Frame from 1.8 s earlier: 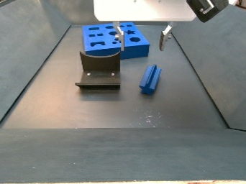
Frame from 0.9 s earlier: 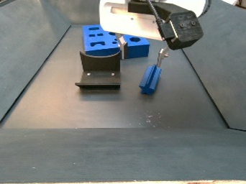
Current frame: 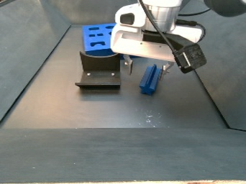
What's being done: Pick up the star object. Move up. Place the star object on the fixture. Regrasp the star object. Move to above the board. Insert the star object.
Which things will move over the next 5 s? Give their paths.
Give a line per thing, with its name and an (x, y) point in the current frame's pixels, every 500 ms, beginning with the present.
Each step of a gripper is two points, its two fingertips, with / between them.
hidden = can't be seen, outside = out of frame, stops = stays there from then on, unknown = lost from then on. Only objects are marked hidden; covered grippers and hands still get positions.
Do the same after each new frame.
blue star peg: (150, 80) (146, 79) (145, 79) (144, 78) (143, 77) (143, 71) (144, 57) (146, 40) (147, 25) (136, 39) (124, 49)
gripper: (132, 74)/(159, 79) (139, 79)/(151, 81) (138, 79)/(150, 81) (138, 78)/(150, 80) (137, 76)/(148, 79) (136, 70)/(148, 72) (137, 57)/(150, 59) (138, 38)/(153, 41) (139, 25)/(154, 27) (126, 42)/(139, 42) (119, 56)/(131, 56)

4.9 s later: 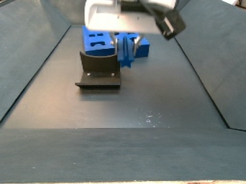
blue star peg: (126, 51) (119, 41) (111, 31) (105, 25) (99, 37) (100, 56) (100, 65) stops
gripper: (119, 55)/(131, 55) (118, 56)/(131, 56) (109, 42)/(123, 42) (95, 25)/(111, 24) (92, 38)/(107, 37) (93, 60)/(106, 60) (92, 67)/(105, 67) (83, 62)/(112, 62) (79, 43)/(111, 41) (77, 27)/(110, 25) (80, 7)/(112, 4)

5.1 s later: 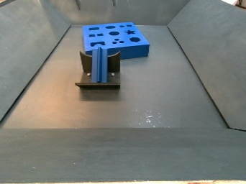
blue star peg: (100, 65) (100, 65) (100, 65) (100, 65) (100, 65) (100, 65) (100, 65) (100, 65) (100, 65) (100, 64) (88, 48)
gripper: (81, 6)/(112, 3) (80, 8)/(112, 4) (80, 9)/(113, 5) (80, 7)/(114, 5) (80, 5)/(115, 4) (81, 9)/(115, 7) (86, 34)/(117, 31) (88, 52)/(117, 49) (88, 59)/(116, 56) (95, 58)/(107, 57) (82, 39)/(96, 39)

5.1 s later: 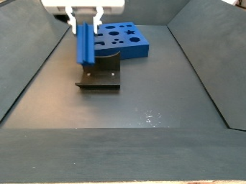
blue star peg: (85, 44) (72, 22) (59, 5) hidden hidden hidden hidden hidden (124, 2) (121, 8) (131, 16)
gripper: (79, 35)/(94, 34) (64, 7)/(81, 7) outside outside outside outside outside outside outside outside (126, 12)/(136, 13)

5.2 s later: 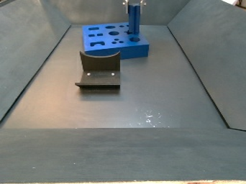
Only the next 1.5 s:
blue star peg: (134, 19) (131, 19) (130, 21) (130, 22)

